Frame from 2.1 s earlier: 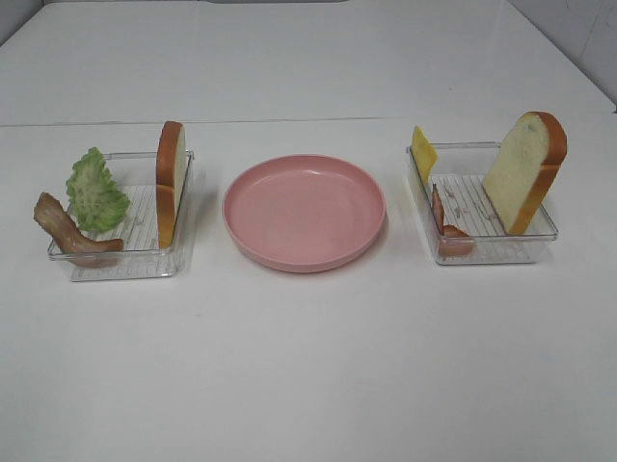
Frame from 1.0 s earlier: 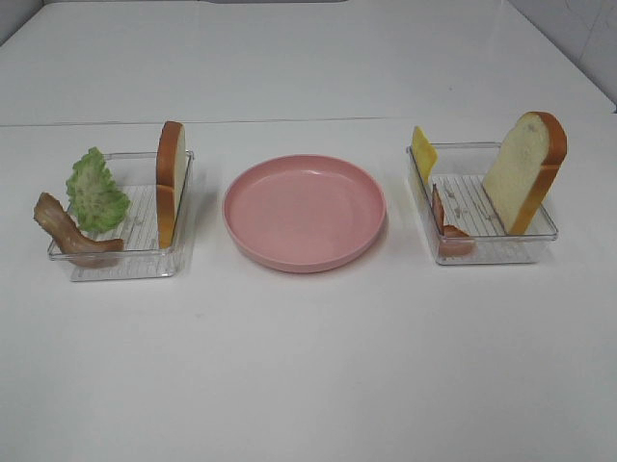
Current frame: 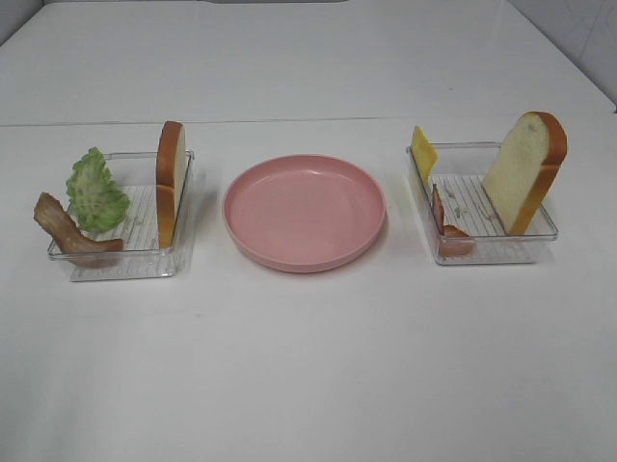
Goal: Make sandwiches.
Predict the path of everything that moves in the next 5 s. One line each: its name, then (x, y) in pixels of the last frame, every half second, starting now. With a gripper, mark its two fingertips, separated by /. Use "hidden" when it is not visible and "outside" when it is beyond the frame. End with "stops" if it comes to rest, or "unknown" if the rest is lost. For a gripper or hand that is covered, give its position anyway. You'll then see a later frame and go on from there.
white bread slice: (171, 184) (171, 184) (171, 184) (171, 184) (171, 184) (168, 181) (163, 166) (198, 118) (280, 143) (305, 184) (304, 194)
left gripper: outside outside (34, 115)/(115, 110) (97, 128)/(174, 135) (125, 148)/(180, 153) (143, 155)/(179, 160) (142, 132)/(168, 141) (161, 85)/(193, 94) (238, 123)/(267, 121) (260, 167)/(292, 161) (255, 184)/(302, 171)

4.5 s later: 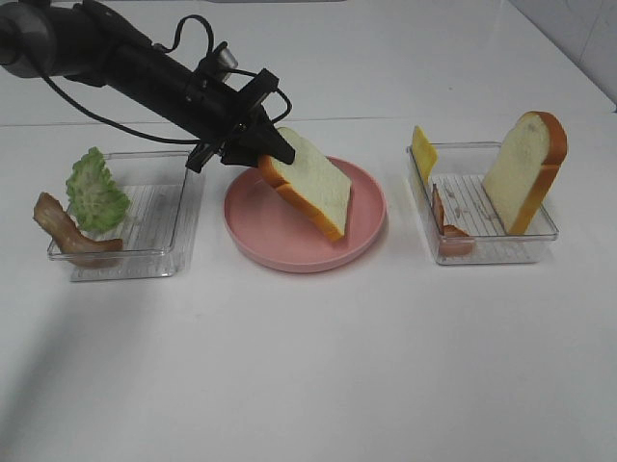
white bread slice: (306, 183) (304, 194) (302, 204) (296, 213) stops
green lettuce leaf: (96, 192) (96, 192) (96, 192) (96, 192) (96, 192) (96, 192) (96, 192) (97, 188) (97, 185) (106, 162) (182, 127)
left gripper: (260, 166)/(291, 161) (255, 183)/(301, 170) (247, 194)/(306, 177) (220, 165)/(275, 163) (145, 77)/(208, 86) (93, 108)/(158, 116) (42, 139)/(108, 146) (49, 150)/(97, 155) (66, 157)/(92, 160) (88, 144)/(96, 146) (166, 111)/(175, 111)

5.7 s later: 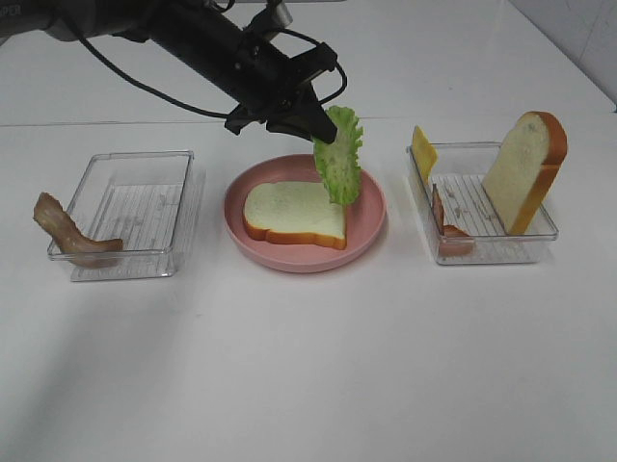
green lettuce leaf: (338, 155) (315, 187) (291, 202) stops
brown bacon strip: (72, 235) (72, 235) (72, 235) (72, 235) (72, 235) (72, 235) (72, 235) (72, 235) (72, 235) (74, 236) (85, 204)
left gripper: (324, 142)/(334, 139) (307, 174)/(318, 170) (261, 182)/(320, 173) (211, 129)/(264, 122) (148, 128)/(192, 124) (78, 154)/(114, 152) (9, 179)/(35, 181) (17, 198)/(48, 196) (36, 216)/(75, 210) (51, 213)/(65, 212) (63, 178)/(74, 177)

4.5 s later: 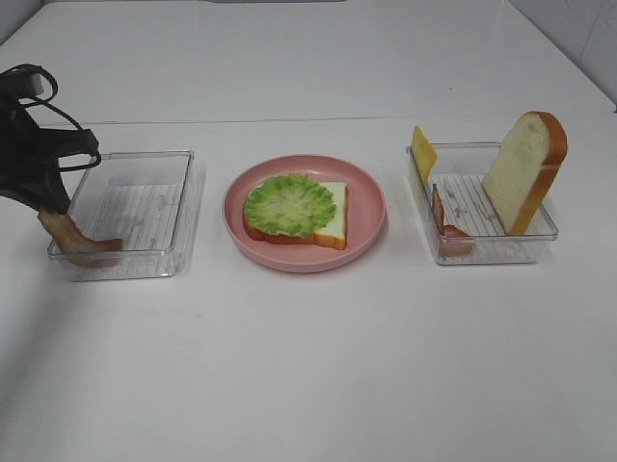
brown bacon strip: (74, 236) (85, 202) (172, 135) (291, 130) (331, 171) (318, 178) (303, 190) (300, 197) stops
left gripper: (52, 213)/(65, 212) (63, 176)/(74, 175) (150, 110)/(161, 105) (275, 106)/(284, 100) (321, 150)/(330, 144) (298, 158)/(307, 153) (266, 178)/(286, 170) (228, 168)/(272, 162) (86, 83)/(154, 90) outside outside

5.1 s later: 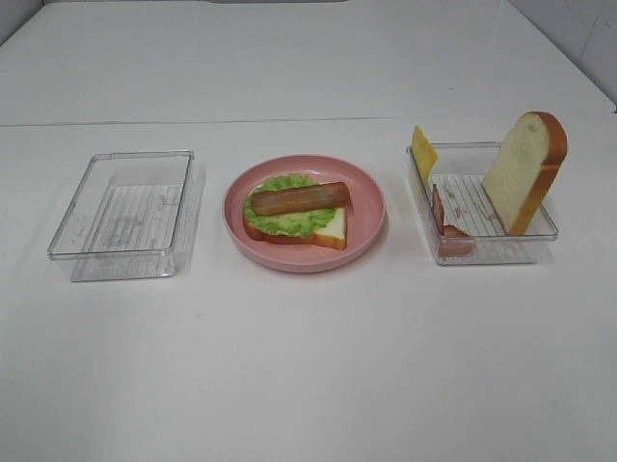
pinkish bacon strip: (448, 226) (448, 226) (448, 226) (448, 226) (448, 226) (448, 226) (448, 226) (450, 225) (409, 169) (358, 98) (264, 91)
right gripper: outside outside outside (586, 149)/(613, 154) (492, 127)/(556, 130) (421, 167)/(475, 173) (416, 201)/(462, 204) (433, 207)/(451, 203) (401, 146)/(411, 146) (356, 71)/(365, 76) (265, 64)/(273, 71)

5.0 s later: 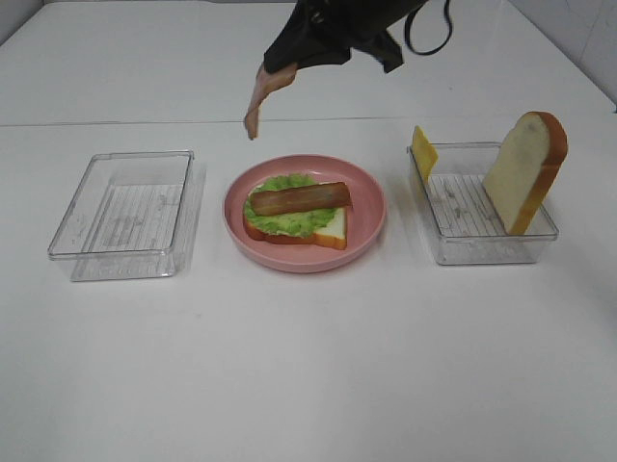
pinkish bacon strip: (264, 91) (249, 149) (274, 168) (288, 180) (303, 192) (312, 200) stops
yellow cheese slice: (423, 154) (423, 154) (423, 154) (423, 154) (423, 154) (423, 154) (423, 154) (423, 154) (424, 155) (428, 156) (433, 141)
right gripper: (265, 64)/(273, 71) (246, 123)/(255, 129) (280, 157)/(289, 160) (304, 148)/(336, 149) (329, 140)/(383, 138) (367, 121)/(437, 117) (412, 103)/(479, 97) (405, 131)/(455, 128) (402, 143)/(441, 141) (421, 157)/(436, 153) (427, 129)/(439, 124)

